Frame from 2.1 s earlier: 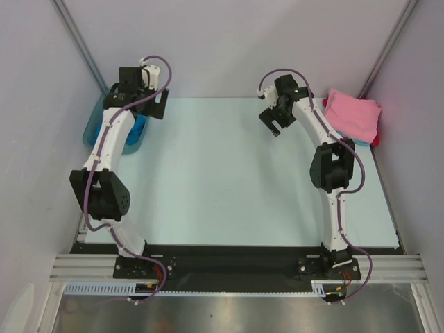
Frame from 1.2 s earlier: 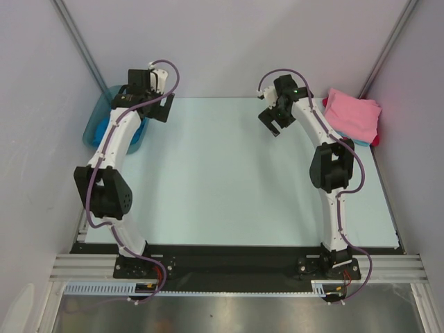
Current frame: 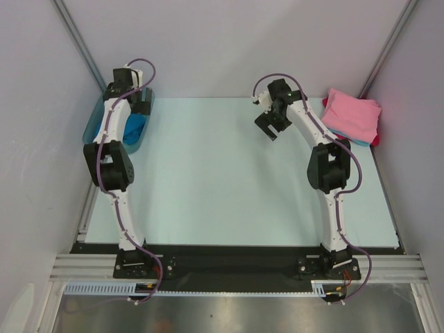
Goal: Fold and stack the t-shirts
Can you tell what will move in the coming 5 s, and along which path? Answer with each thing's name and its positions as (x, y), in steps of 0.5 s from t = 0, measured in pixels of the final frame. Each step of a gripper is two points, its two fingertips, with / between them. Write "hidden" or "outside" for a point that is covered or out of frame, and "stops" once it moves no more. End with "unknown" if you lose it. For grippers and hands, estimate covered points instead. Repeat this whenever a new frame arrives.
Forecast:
blue t-shirt: (123, 129) (123, 129) (123, 129) (123, 129) (123, 129) (126, 126) (147, 111) (201, 131) (205, 149) (209, 166) (210, 167)
robot's left gripper: (124, 110)/(146, 113) (126, 114)/(148, 116) (120, 121)/(141, 122) (120, 126)/(140, 127) (123, 131)/(133, 132) (126, 125)/(126, 125) (150, 78)/(150, 78) (182, 105)/(182, 105) (180, 119)/(194, 134) (148, 106)/(168, 120) (133, 103)/(154, 115)
robot's right gripper: (273, 139)/(287, 125) (271, 142)/(286, 127) (270, 143)/(284, 128) (270, 143)/(284, 128) (270, 144)/(284, 129) (270, 146)/(283, 131) (269, 145)/(283, 130) (278, 138)/(293, 124) (283, 133)/(299, 120) (262, 150)/(276, 136) (255, 168)/(263, 157)

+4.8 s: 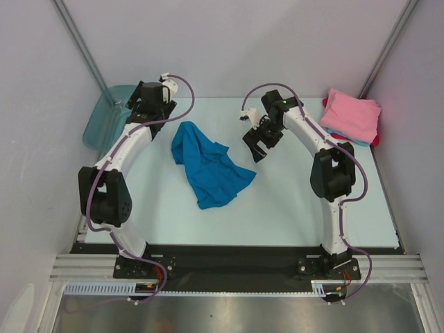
blue t-shirt: (210, 167) (210, 167) (210, 167) (210, 167) (219, 162) (244, 141) (259, 129) (257, 128) (254, 133) (251, 135) (245, 124)
robot's left gripper: (134, 102)/(155, 114) (133, 101)/(154, 113) (133, 102)/(155, 113) (134, 99)/(156, 110) (136, 100)/(158, 110) (139, 99)/(160, 111) (169, 104)/(183, 123) (193, 101)/(204, 120) (209, 119)/(218, 135) (214, 135)/(214, 136) (201, 104)/(201, 104)
robot's right gripper: (256, 161)/(267, 149) (252, 172)/(259, 164) (251, 176)/(256, 169) (253, 176)/(254, 175) (270, 153)/(270, 153) (311, 77)/(311, 77) (316, 58)/(316, 58) (308, 50)/(308, 50) (298, 70)/(298, 70) stops

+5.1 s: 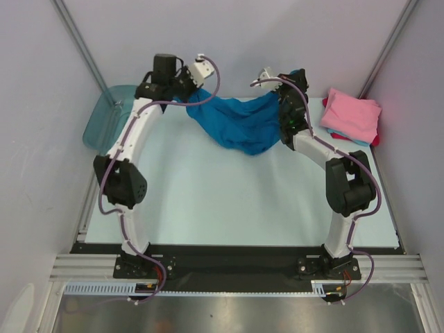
blue t-shirt: (243, 119) (235, 135) (232, 149) (229, 153) (228, 153) (228, 153) (228, 153) (226, 142) (227, 143) (230, 145) (230, 147)
robot's left gripper: (198, 91)/(198, 91) (198, 142)/(198, 142) (198, 149)/(198, 167) (194, 135)/(201, 150) (205, 131)/(207, 140) (206, 135)/(207, 143) (204, 142)/(204, 142) (197, 104)/(197, 104) (193, 135)/(193, 135) (196, 162)/(196, 166) (199, 154)/(199, 164)
robot's right gripper: (302, 69)/(302, 69) (300, 71)/(300, 71) (300, 69)/(300, 69) (297, 73)/(297, 73) (296, 75)/(296, 75) (296, 76)/(296, 76) (295, 76)/(295, 76) (295, 76)/(295, 76) (293, 79)/(293, 79) (299, 75)/(299, 75) (299, 76)/(299, 76)

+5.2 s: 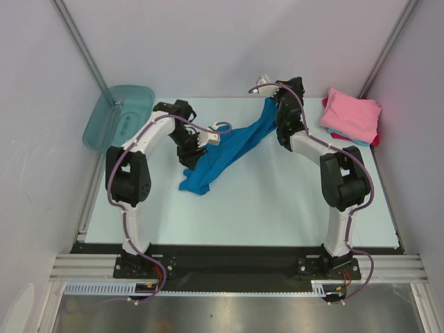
blue t-shirt: (229, 148) (229, 148) (229, 148) (229, 148) (229, 148) (229, 148) (229, 148) (229, 148) (229, 148) (223, 141) (207, 120)
robot's left gripper: (194, 162)/(195, 170) (188, 171)/(188, 180) (188, 177)/(189, 186) (190, 177)/(190, 187) (188, 189)/(188, 198) (191, 184)/(191, 193) (193, 179)/(193, 187) (195, 176)/(195, 184) (195, 180)/(195, 185) (192, 177)/(192, 177) (139, 77)/(139, 77)

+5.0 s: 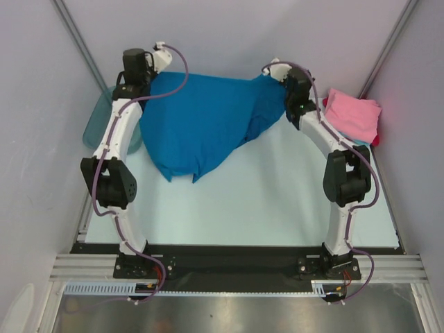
blue t-shirt: (205, 119) (208, 103) (215, 89) (222, 80) (227, 73) (227, 104) (229, 117) (230, 126) (232, 131) (233, 135) (233, 138)
robot's left gripper: (135, 72)/(135, 72) (123, 52)/(123, 52) (117, 42)/(117, 42) (113, 26)/(113, 26) (107, 26)/(107, 26) (96, 35)/(96, 35) (81, 21)/(81, 21) (141, 56)/(141, 56) (154, 80)/(154, 80) (151, 90)/(151, 90) (151, 91)/(151, 91)
robot's right gripper: (308, 73)/(308, 73) (310, 70)/(310, 70) (326, 51)/(326, 51) (353, 15)/(353, 15) outside outside outside (329, 22)/(329, 22) (323, 62)/(323, 62) (324, 79)/(324, 79) (320, 82)/(320, 82)

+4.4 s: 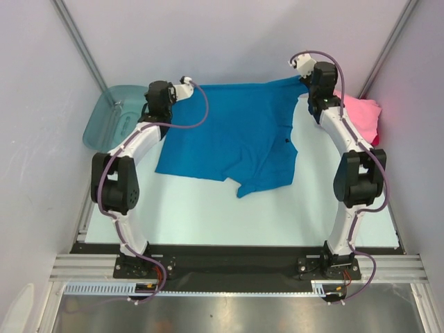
robot's left gripper: (151, 90)/(151, 90) (151, 91)/(151, 91) (163, 95)/(163, 95) (168, 91)/(169, 92) (164, 85)/(169, 101) (145, 84)/(158, 103) (172, 140)/(176, 160) (182, 161)/(183, 177) (166, 163)/(165, 179) (162, 162)/(161, 173) (162, 170)/(162, 170)
robot's right gripper: (324, 77)/(324, 77) (322, 82)/(322, 82) (303, 92)/(303, 92) (302, 94)/(302, 94) (302, 97)/(314, 85) (300, 117)/(312, 99) (287, 174)/(291, 155) (284, 176)/(287, 157) (283, 173)/(286, 154) (285, 170)/(288, 151) (287, 166)/(291, 147)

